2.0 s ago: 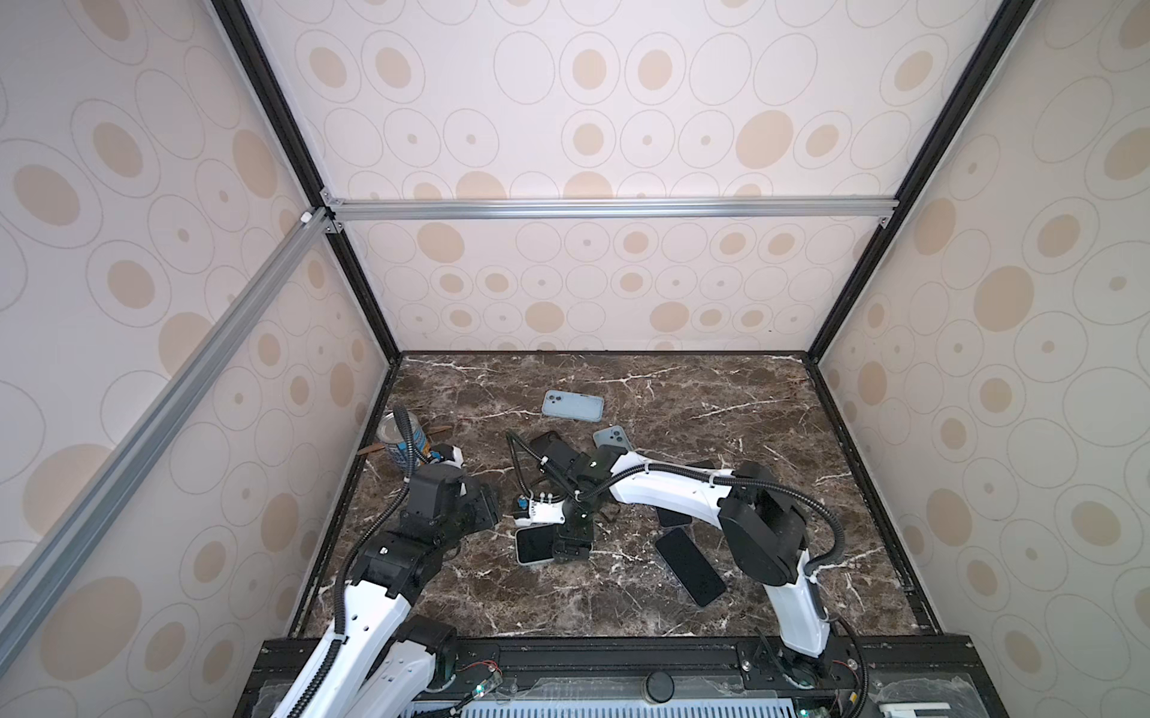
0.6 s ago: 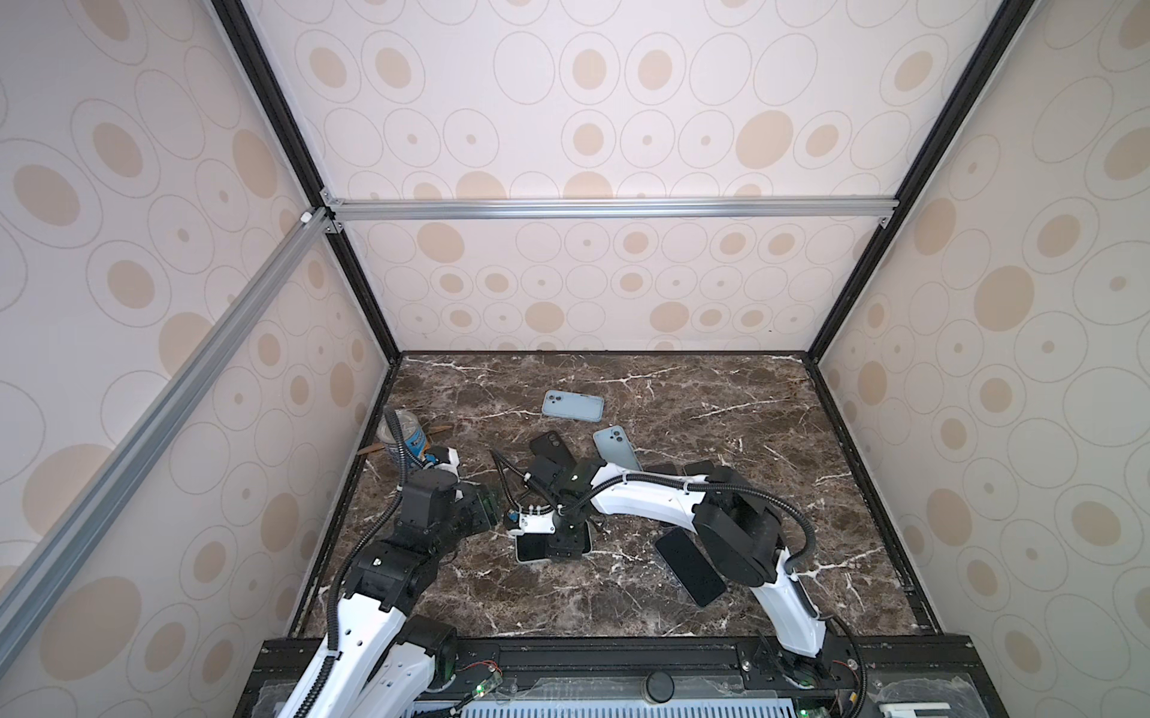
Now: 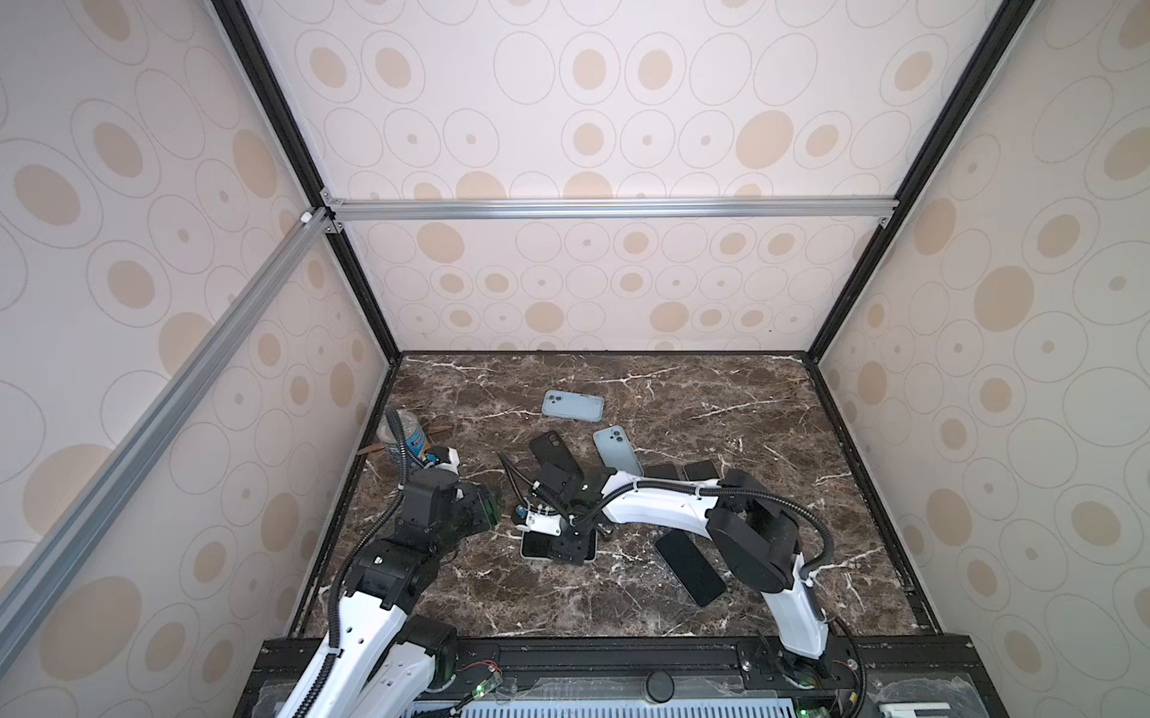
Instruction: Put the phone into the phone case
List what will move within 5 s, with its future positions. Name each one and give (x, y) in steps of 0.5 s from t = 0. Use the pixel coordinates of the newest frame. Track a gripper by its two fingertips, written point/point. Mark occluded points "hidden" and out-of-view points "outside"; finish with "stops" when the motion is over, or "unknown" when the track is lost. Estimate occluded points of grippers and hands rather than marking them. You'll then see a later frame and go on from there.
phone in pale case: (559, 544) (572, 526) (595, 494) (657, 467) (719, 440) (743, 428) (742, 426) (742, 427) (742, 427) (742, 427) hidden
robot's left gripper: (469, 500)/(497, 490) (470, 500)/(497, 490) (483, 500)/(507, 491) (511, 488)/(531, 478) (544, 485)/(564, 476) (560, 472)/(580, 463) (562, 472)/(582, 464) (563, 472)/(584, 465) (564, 466)/(585, 459) (554, 469)/(577, 463) (540, 460)/(570, 461)
robot's right gripper: (559, 560)/(565, 527) (575, 556)/(585, 523) (587, 509)/(606, 483) (645, 462)/(671, 446) (714, 434)/(743, 430) (728, 430)/(756, 429) (727, 429)/(756, 429) (725, 426)/(760, 426) (731, 410)/(766, 412) (691, 446)/(725, 444) (673, 442)/(706, 439)

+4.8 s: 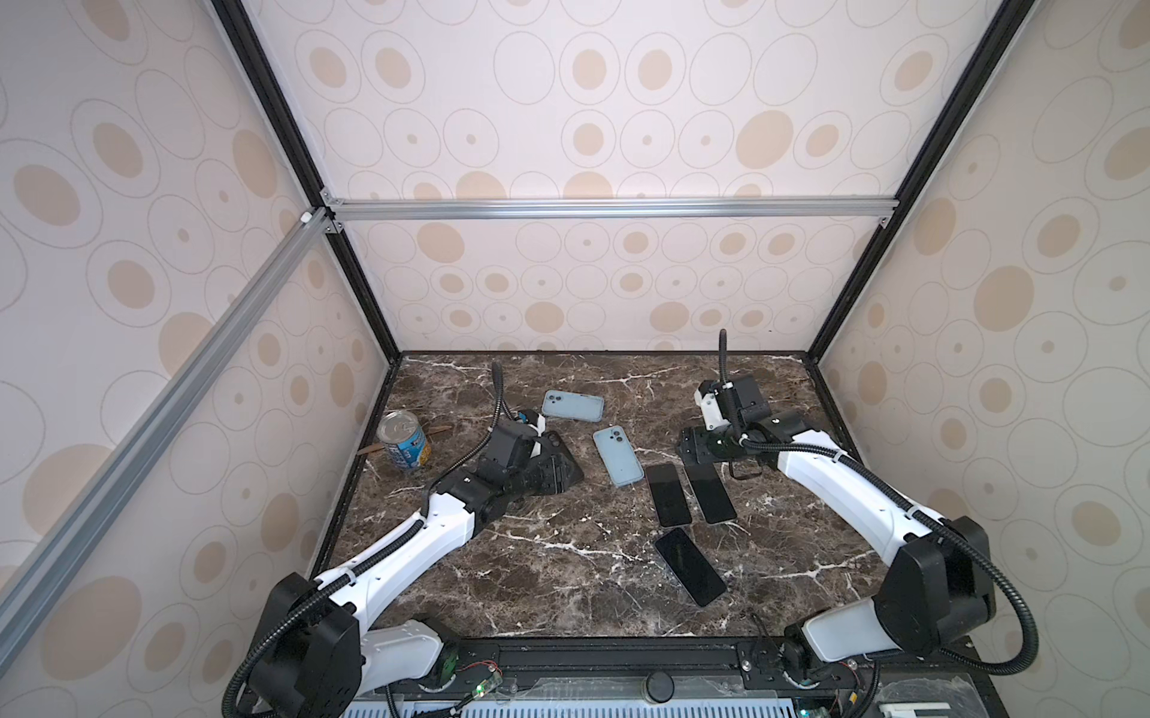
black phone case: (557, 460) (557, 460) (557, 460) (559, 464) (568, 485) (580, 495) (586, 495) (586, 495) (586, 497) (579, 505) (573, 513)
robot's left gripper: (547, 469)/(572, 467) (529, 432)/(559, 434) (492, 433)/(518, 427) (480, 433)/(504, 425) (477, 433)/(501, 424) (481, 436)/(503, 428) (530, 441)/(548, 439) (550, 463)/(566, 462) (556, 476)/(570, 476) (544, 504)/(558, 503) (535, 526)/(549, 524)
robot's right gripper: (677, 448)/(711, 445) (655, 442)/(684, 438) (595, 437)/(618, 432) (534, 466)/(553, 459) (539, 501)/(556, 493) (581, 535)/(599, 522) (597, 519)/(618, 516) (598, 514)/(614, 514) (601, 510)/(615, 511) (595, 507)/(610, 507) (589, 506)/(603, 507)

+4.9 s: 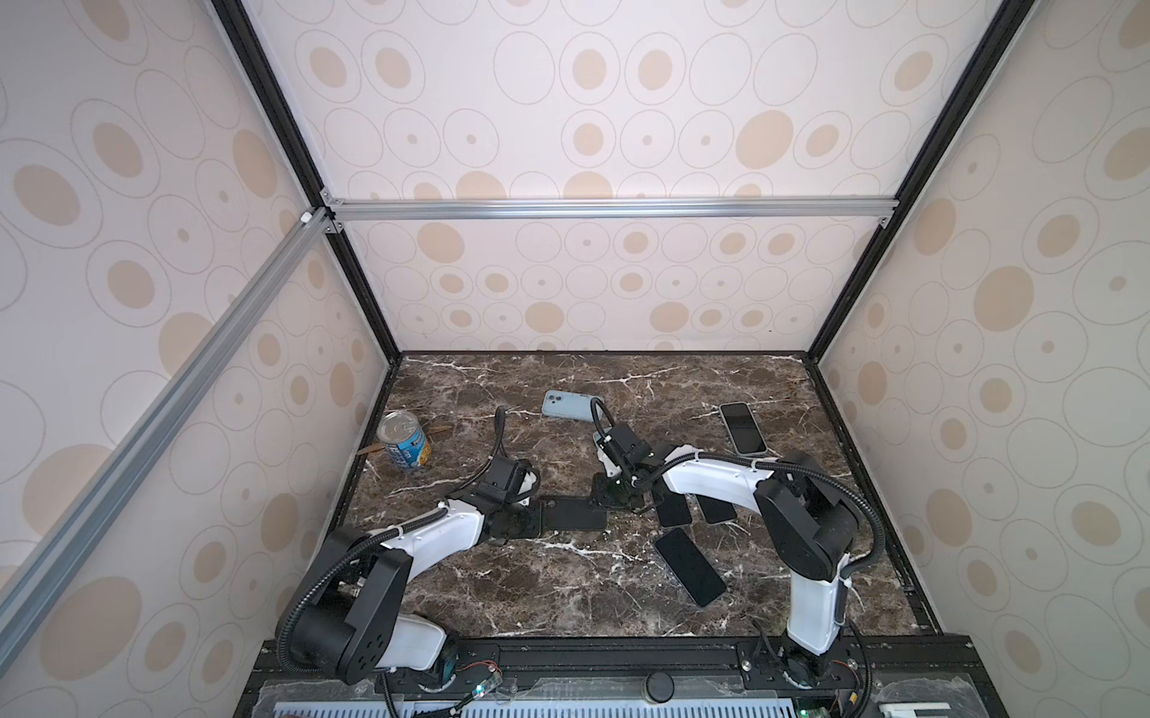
black phone: (690, 565) (690, 565) (690, 565) (690, 565) (689, 566) (686, 568) (686, 569) (685, 567) (679, 560) (665, 544) (648, 533)
robot's left gripper: (537, 524)/(550, 522) (528, 523)/(543, 521) (533, 493)/(551, 493) (545, 478)/(564, 482) (543, 485)/(562, 489) (542, 485)/(561, 489) (541, 484)/(560, 488) (541, 485)/(560, 488) (548, 483)/(566, 486) (580, 469)/(598, 470) (602, 482)/(619, 481)
robot's right gripper: (589, 506)/(603, 506) (598, 504)/(613, 504) (659, 540)/(692, 537) (679, 566)/(720, 564) (676, 574)/(714, 571) (673, 581)/(710, 574) (672, 580)/(704, 573) (673, 579)/(704, 572) (669, 573)/(699, 565) (656, 560)/(683, 548) (626, 534)/(649, 516)

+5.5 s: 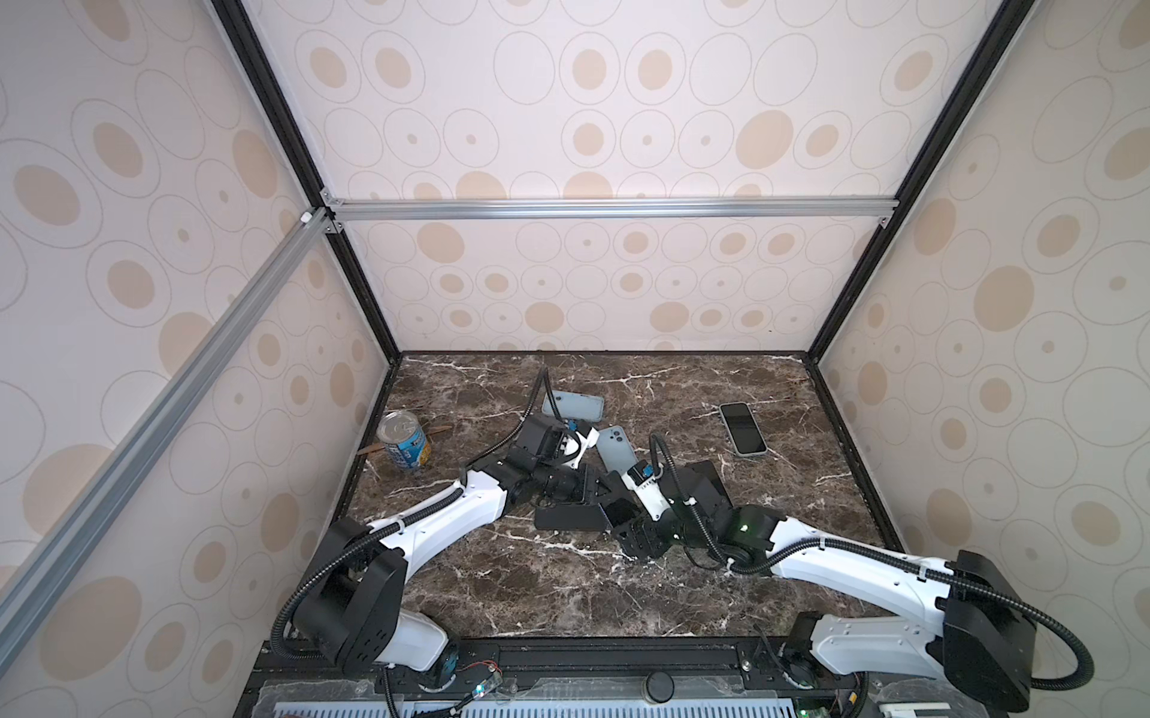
black phone: (631, 522) (623, 502) (609, 453) (594, 412) (588, 408) (590, 402) (606, 405) (613, 424) (603, 453) (591, 472) (579, 492)
robot's left gripper: (609, 494)/(617, 493) (614, 491)/(616, 490) (592, 441)/(594, 441) (563, 398)/(564, 398) (556, 401)/(556, 402) (536, 397)/(538, 406) (503, 394)/(525, 397) (525, 413)/(554, 415) (532, 438)/(562, 439) (522, 466)/(542, 462) (531, 503)/(540, 500)
robot's right gripper: (615, 531)/(637, 512) (613, 528)/(638, 507) (619, 457)/(654, 434) (625, 419)/(636, 405) (611, 417)/(611, 413) (613, 415)/(613, 413) (628, 408)/(629, 408) (620, 431)/(622, 431) (608, 451)/(610, 451) (596, 467)/(598, 467) (584, 492)/(586, 493)

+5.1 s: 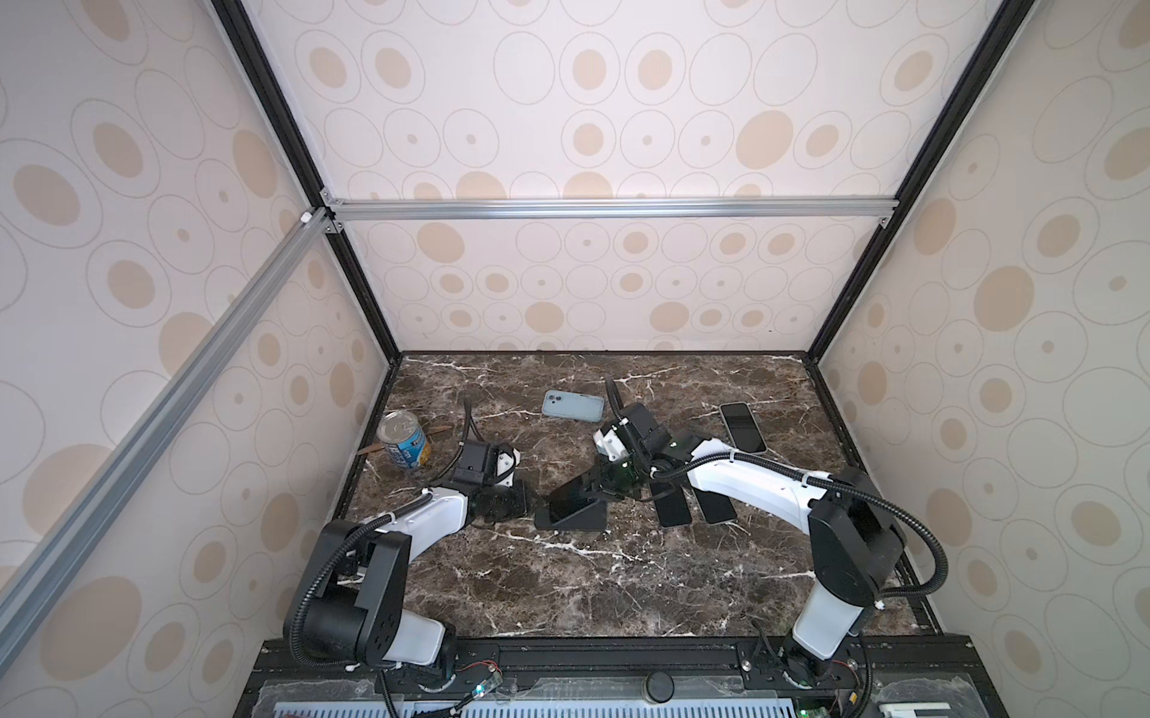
black phone: (577, 495) (574, 498) (571, 501) (570, 505) (570, 508) (568, 507) (569, 509) (575, 514) (582, 517) stops
robot's left gripper: (530, 504)/(541, 500) (529, 506)/(540, 502) (535, 509)/(545, 505) (536, 509)/(546, 505) (537, 509)/(547, 505) (535, 507)/(545, 503) (534, 510)/(544, 505) (534, 512)/(544, 508) (535, 513)/(544, 509) (539, 515)/(547, 511) (551, 517)/(556, 516)
robot's right gripper: (583, 493)/(584, 493) (578, 499)/(579, 500) (577, 501)/(579, 502) (578, 505)/(580, 505) (580, 510)/(581, 510) (578, 511)/(579, 512) (578, 510)/(584, 513) (589, 516)/(603, 520) (597, 520)/(616, 523) (602, 518)/(625, 520) (609, 520)/(623, 521)

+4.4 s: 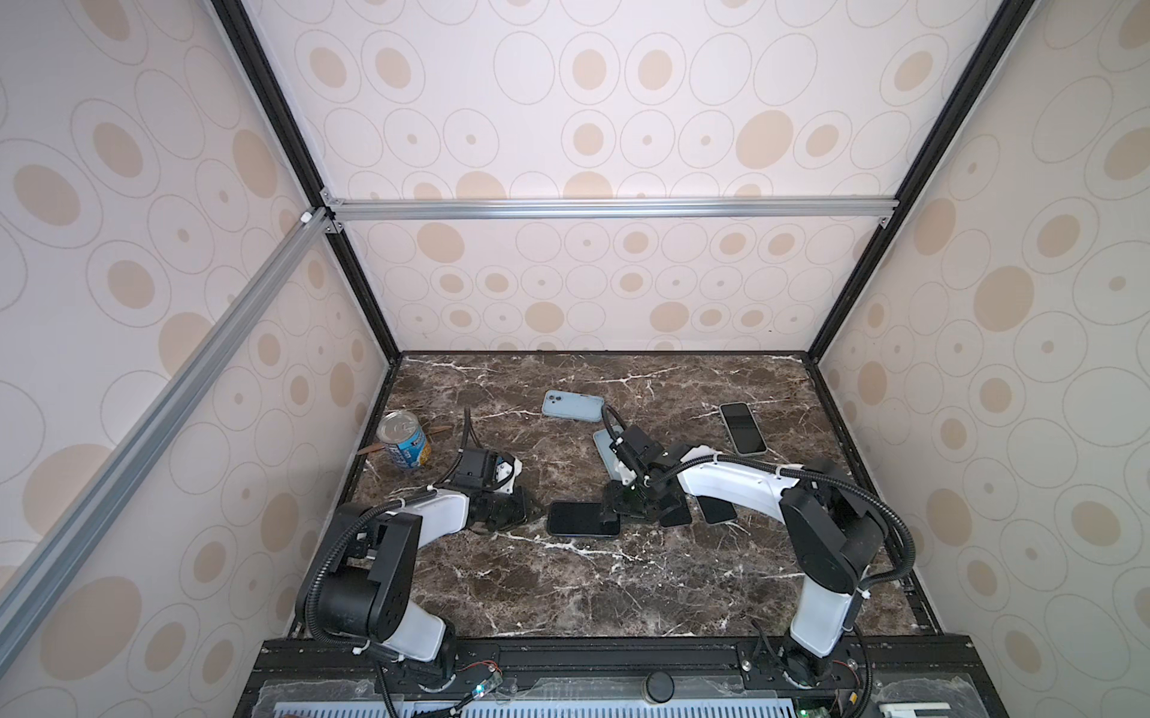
robot's right gripper: (600, 518)/(623, 521) (608, 518)/(624, 520) (613, 526)/(623, 528) (614, 530)/(621, 531) (614, 531)/(618, 532) (618, 536)/(620, 536) (618, 537)/(620, 537) (619, 538)/(621, 538) (608, 518)/(621, 516) (617, 506)/(621, 505) (617, 512)/(620, 511)

